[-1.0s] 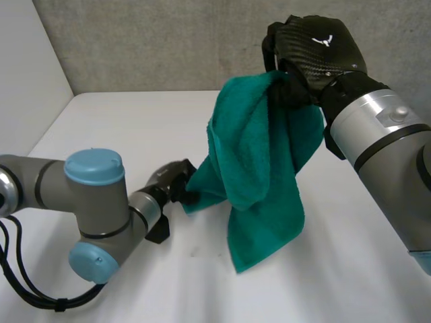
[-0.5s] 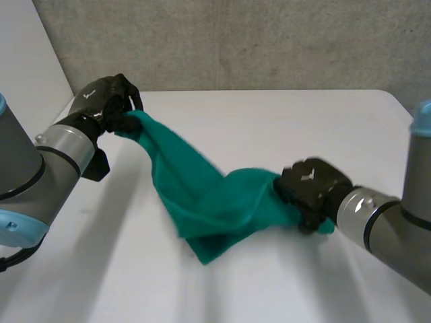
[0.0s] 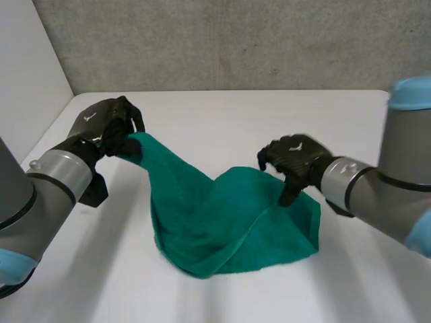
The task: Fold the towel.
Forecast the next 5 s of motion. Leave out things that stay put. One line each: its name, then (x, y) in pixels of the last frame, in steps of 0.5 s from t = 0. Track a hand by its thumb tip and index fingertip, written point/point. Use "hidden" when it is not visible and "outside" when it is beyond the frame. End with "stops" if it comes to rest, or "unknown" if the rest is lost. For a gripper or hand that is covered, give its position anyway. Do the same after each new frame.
green towel: (226, 215) (226, 217) (209, 157) (192, 97) (175, 37) (191, 82) (207, 127) (222, 172) (229, 181) (237, 191) (243, 195)
left robot hand: (138, 147)/(143, 135) (133, 153)/(137, 140) outside outside outside outside outside (99, 139)/(104, 126) (97, 171)/(103, 156) (94, 202)/(102, 187) (102, 209)/(111, 193)
right robot hand: (284, 203)/(262, 168) (277, 238)/(257, 207) outside outside outside outside outside (355, 129)/(345, 116) (372, 161)/(360, 146) (389, 193)/(374, 177) (394, 207)/(378, 189)

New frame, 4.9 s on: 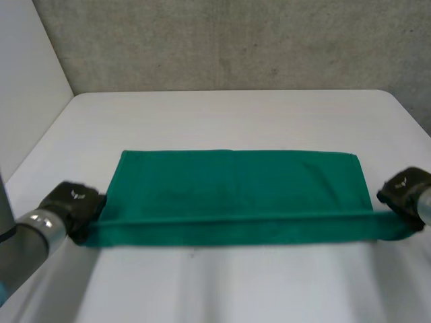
green towel: (242, 199) (244, 183) (243, 180) (242, 178) (242, 178) (247, 179) (267, 182) (273, 183) (230, 186) (231, 186) (246, 186)
left robot hand: (92, 227)/(102, 211) (132, 156)/(138, 137) (127, 162)/(141, 121) (128, 173)/(146, 117) (133, 186)/(151, 131) (134, 193)/(152, 137) (135, 194)/(152, 137) (135, 194)/(151, 137) (136, 183)/(150, 124) (167, 166)/(179, 106) (178, 186)/(191, 129)
right robot hand: (402, 219)/(385, 202) (369, 174)/(358, 152) (369, 189)/(358, 153) (384, 196)/(375, 161) (396, 196)/(391, 174) (383, 197)/(378, 173) (403, 174)/(397, 154) (368, 137)/(360, 120) (196, 197)/(173, 168) (272, 190)/(257, 147) (323, 174)/(313, 149)

